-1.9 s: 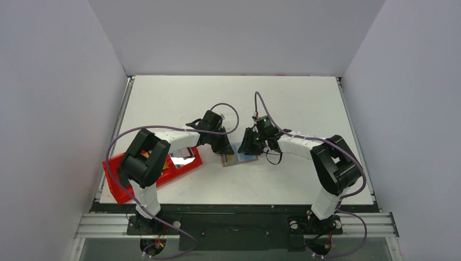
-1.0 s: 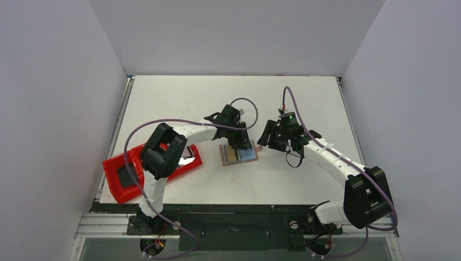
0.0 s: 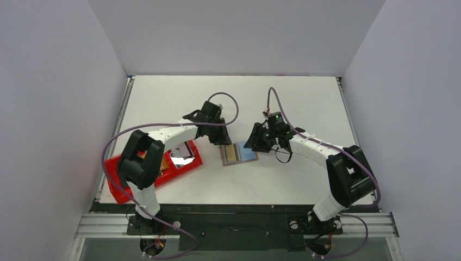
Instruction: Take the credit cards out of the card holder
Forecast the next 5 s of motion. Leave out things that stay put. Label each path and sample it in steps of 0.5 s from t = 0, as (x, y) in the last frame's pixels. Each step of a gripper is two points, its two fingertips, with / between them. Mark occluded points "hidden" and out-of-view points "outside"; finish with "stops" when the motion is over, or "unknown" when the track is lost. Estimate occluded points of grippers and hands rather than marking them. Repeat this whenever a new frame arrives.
gold card with black stripe: (230, 154) (232, 153) (233, 153) (234, 152) (235, 152) (235, 152) (236, 152) (236, 152) (239, 151) stops
robot's right gripper: (245, 147)/(250, 149) (239, 150)/(243, 152) (237, 149)/(240, 150) (238, 149)/(240, 150) (239, 150)/(239, 151) (241, 149)/(241, 149) (243, 149)/(243, 150) (242, 149)/(243, 150) (244, 149)/(244, 149) (245, 147)/(247, 149) (243, 151)/(243, 151)

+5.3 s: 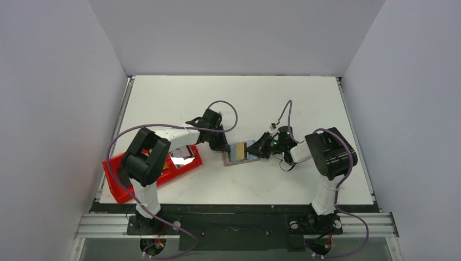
gold card with black stripe: (241, 151) (251, 147) (249, 141) (239, 132) (230, 130) (220, 132) (190, 145) (155, 162) stops
robot's left gripper: (230, 150)/(230, 150) (229, 150)/(229, 150) (222, 141)/(228, 139) (224, 137)/(230, 133) (229, 134)/(232, 131) (227, 134)/(227, 134) (179, 138)/(179, 138) (157, 158)/(157, 158) (159, 162)/(159, 162) (150, 154)/(157, 148) (189, 144)/(197, 141)
robot's right gripper: (246, 150)/(246, 150) (254, 147)/(254, 147) (254, 139)/(254, 139) (242, 130)/(242, 130) (232, 130)/(232, 130) (230, 130)/(236, 137) (238, 137)/(247, 142) (242, 138)/(251, 143) (244, 138)/(253, 144) (243, 144)/(253, 149) (232, 146)/(243, 148)

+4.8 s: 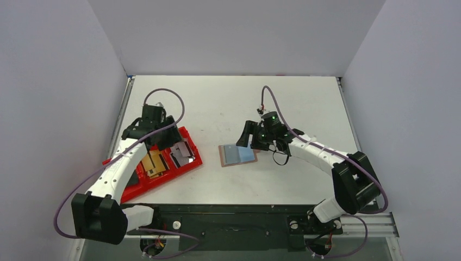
robot's left gripper: (174, 144)/(183, 140) (201, 143)/(209, 139) (205, 146)/(212, 143) (209, 148)/(216, 145) (216, 154)/(223, 151) (226, 153)/(230, 151) (230, 152)/(230, 152) (229, 152)/(229, 152) (235, 148)/(236, 147) (242, 147)/(248, 145) (242, 146)/(250, 144)
robot's right gripper: (237, 145)/(248, 147) (228, 152)/(240, 153) (227, 154)/(238, 153) (228, 153)/(234, 153) (232, 151)/(233, 151) (233, 152)/(233, 152) (233, 151)/(234, 151) (239, 150)/(248, 151) (247, 144)/(256, 145) (253, 145)/(262, 147) (254, 146)/(264, 147)

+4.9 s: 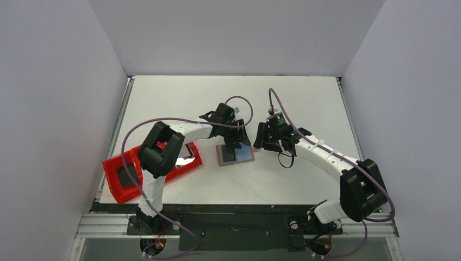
robot's left gripper: (243, 147)/(250, 144) (238, 142)/(246, 139) (223, 143)/(227, 142) (223, 147)/(224, 147) (224, 151)/(224, 151) stops
robot's right gripper: (254, 146)/(264, 147) (254, 146)/(263, 147) (243, 143)/(252, 144) (234, 151)/(239, 152) (232, 150)/(236, 151) (232, 151)/(235, 152) (232, 151)/(235, 152) (232, 151)/(234, 152) (234, 151)/(235, 152) stops

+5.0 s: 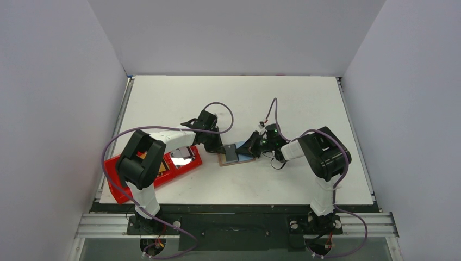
black card: (231, 153) (234, 152) (234, 152) (234, 152) (238, 151) (243, 149) (242, 143) (238, 136) (233, 134) (232, 135) (221, 138)
robot's left gripper: (225, 152)/(225, 152) (225, 152)/(225, 152) (225, 152)/(225, 152) (225, 152)/(225, 152) (225, 152)/(225, 152) (223, 151)/(223, 151) (224, 138)/(230, 136) (226, 139)/(232, 134) (229, 136)/(233, 132) (232, 133)/(232, 133) (221, 136)/(221, 136)
robot's right gripper: (236, 151)/(236, 151) (240, 150)/(240, 150) (237, 149)/(239, 151) (237, 151)/(237, 151) (243, 150)/(243, 150) (247, 147)/(247, 147) (247, 142)/(247, 142) (243, 134)/(243, 134) (236, 133)/(236, 133) (235, 132)/(237, 137) (237, 133)/(242, 138)

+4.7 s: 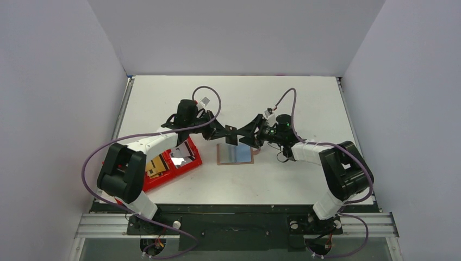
black card: (231, 135) (215, 138) (192, 139) (176, 141) hidden hidden hidden hidden (130, 174) stops
robot's left gripper: (231, 134)/(231, 134) (215, 134)/(215, 134) (193, 137)/(193, 137) (157, 142)/(157, 142) (127, 159)/(127, 159) (120, 168)/(120, 168) (123, 175)/(123, 175) (122, 173)/(126, 171) (119, 164)/(125, 160) (145, 138)/(156, 132) (194, 135)/(204, 131)
robot's right gripper: (235, 133)/(238, 139) (236, 136)/(241, 141) (234, 137)/(240, 141) (233, 139)/(240, 143) (234, 141)/(241, 145) (232, 145)/(240, 148) (230, 147)/(237, 149) stops

